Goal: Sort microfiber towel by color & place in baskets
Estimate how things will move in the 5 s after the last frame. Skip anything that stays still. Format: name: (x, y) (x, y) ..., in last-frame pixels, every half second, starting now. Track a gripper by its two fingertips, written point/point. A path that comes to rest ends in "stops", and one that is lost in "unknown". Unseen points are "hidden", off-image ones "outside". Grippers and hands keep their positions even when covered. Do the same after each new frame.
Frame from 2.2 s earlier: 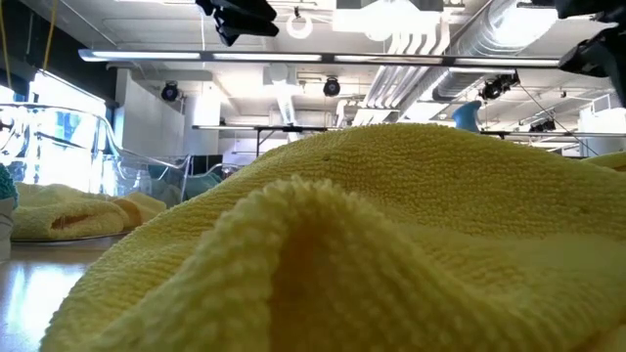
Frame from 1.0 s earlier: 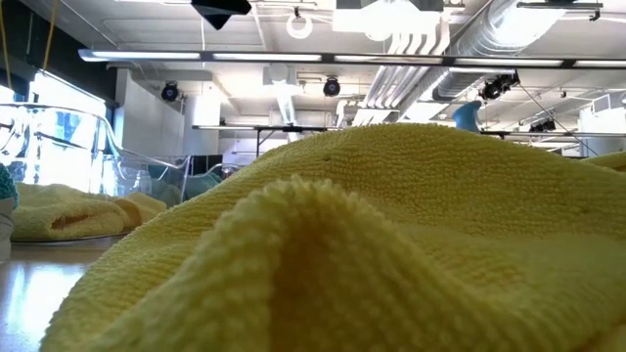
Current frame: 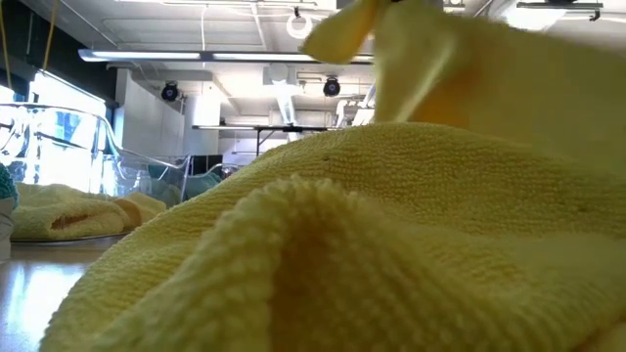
yellow microfiber towel: (484, 93) (413, 89) (342, 86) (267, 78) (176, 64) (105, 98) (73, 136) (68, 167) (68, 174) (70, 170) (66, 178)
robot's left gripper: outside outside (316, 5)/outside (286, 14)/(286, 14) outside outside (129, 123)/(129, 122) (92, 187)/(89, 182) (73, 219)/(66, 219) (90, 150)/(81, 146) (114, 141)/(107, 139)
robot's right gripper: (392, 4)/(392, 4) outside outside outside/(332, 4) (353, 24)/(359, 35) (351, 28)/(364, 38) (344, 37)/(359, 47) (336, 54)/(351, 62) (336, 55)/(351, 63) (339, 57)/(354, 65) (344, 60)/(358, 68)

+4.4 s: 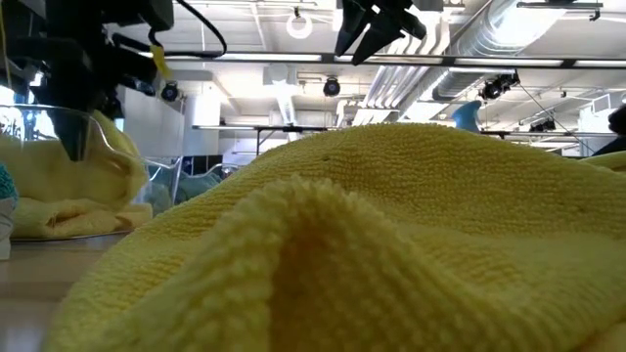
yellow microfiber towel: (70, 168) (67, 176) (64, 184) (61, 183) (61, 182) (70, 182) (74, 180) (70, 176) stops
robot's left gripper: (90, 160)/(81, 156) (113, 134)/(106, 131) (96, 205)/(90, 208) (96, 162)/(90, 163) (37, 154)/(25, 154) (18, 212)/(6, 214) (56, 156)/(48, 155) (97, 63)/(94, 54) outside outside outside
robot's right gripper: (338, 56)/(353, 64) (344, 60)/(358, 68) (343, 55)/(358, 63) (344, 54)/(359, 62) (344, 54)/(359, 62) (345, 55)/(360, 61) (349, 56)/(364, 63) (412, 79)/(419, 89) (477, 78)/(481, 95) stops

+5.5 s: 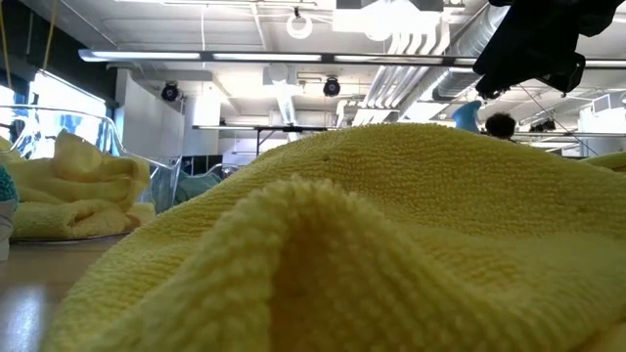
teal microfiber towel: (4, 203) hidden (189, 37) (167, 70) (161, 127) (165, 159) (169, 180) (172, 184) stops
robot's left gripper: outside outside outside (173, 7)/(173, 7) (163, 89)/(163, 89) (168, 126)/(168, 126) (161, 166)/(161, 166) (144, 196)/(144, 196) (149, 202)/(149, 203) (154, 180)/(156, 183) (181, 130)/(185, 128)
robot's right gripper: (475, 76)/(478, 92) (475, 76)/(477, 92) (468, 76)/(471, 91) (442, 82)/(449, 94) (424, 91)/(434, 102) (420, 94)/(430, 105) (419, 93)/(429, 104) (418, 93)/(428, 104) (414, 97)/(425, 107) stops

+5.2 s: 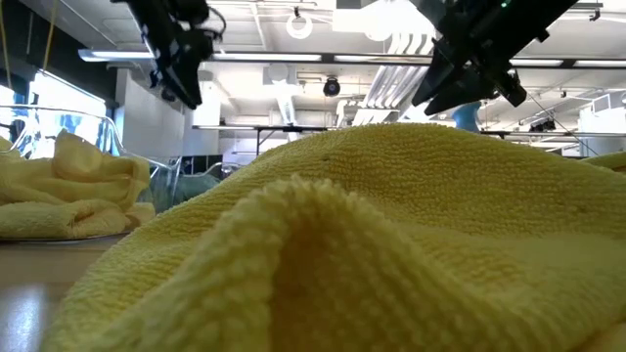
yellow microfiber towel: (602, 181) (602, 181) (602, 181) (602, 183) (545, 124) (380, 83) (188, 47) (111, 111) (77, 143) (74, 148) (73, 152)
robot's left gripper: (195, 107)/(199, 103) (224, 57)/(227, 45) (228, 60)/(232, 46) (233, 53)/(237, 39) (230, 41)/(231, 28) (186, 46)/(188, 36) (166, 38)/(170, 31) (155, 23)/(158, 16) (153, 14)/(154, 4) (147, 31)/(145, 20) (115, 106)/(112, 101)
robot's right gripper: (412, 107)/(423, 115) (431, 118)/(442, 123) (547, 179)/(563, 177) (573, 194)/(574, 194) (505, 84)/(506, 84) outside outside outside (83, 85)/(87, 89) (125, 43)/(150, 67) (244, 105)/(262, 108)

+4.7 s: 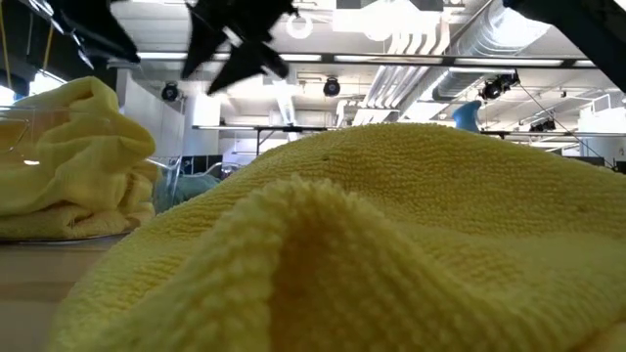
yellow microfiber towel: (74, 148) (73, 155) (71, 162) (69, 169) (66, 172) (67, 170) (70, 166) (65, 175) (61, 184) (63, 178) (63, 178)
robot's left gripper: (140, 64)/(137, 56) (101, 123)/(99, 121) (93, 173)/(93, 173) (101, 183)/(101, 183) (93, 195)/(93, 195) (90, 187)/(90, 187) (121, 110)/(121, 110) (70, 184)/(70, 184) (73, 177)/(73, 177) (125, 89)/(125, 89) (145, 48)/(145, 48)
robot's right gripper: (185, 79)/(209, 94) (281, 113)/(293, 112) (319, 98)/(319, 98) (328, 83)/(328, 83) (353, 106)/(353, 106) (433, 88)/(433, 88) (447, 85)/(447, 85) (454, 96)/(454, 96) (453, 102)/(453, 102) (449, 99)/(449, 99) (391, 63)/(391, 63)

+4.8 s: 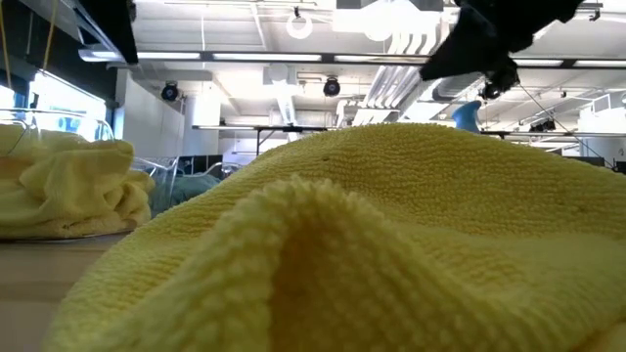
teal microfiber towel: hidden hidden hidden hidden (342, 139) (322, 92) (301, 57) (275, 60) (240, 90) (214, 140) (199, 170)
robot's left gripper: (137, 63)/(137, 63) (146, 71)/(146, 71) (160, 76)/(160, 76) (173, 57)/(173, 57) (208, 43)/(210, 27) outside (327, 13)/outside (319, 46)/(320, 45) (247, 86)/(247, 86) (226, 162)/(226, 162) (221, 183)/(222, 184)
robot's right gripper: (418, 76)/(418, 76) (367, 84)/(368, 85) (347, 124)/(357, 132) (341, 201)/(350, 202) (350, 166)/(351, 167) (340, 10)/(340, 10) outside outside/(331, 2) (337, 37)/(344, 49) (341, 50)/(350, 60) (350, 63)/(359, 72)

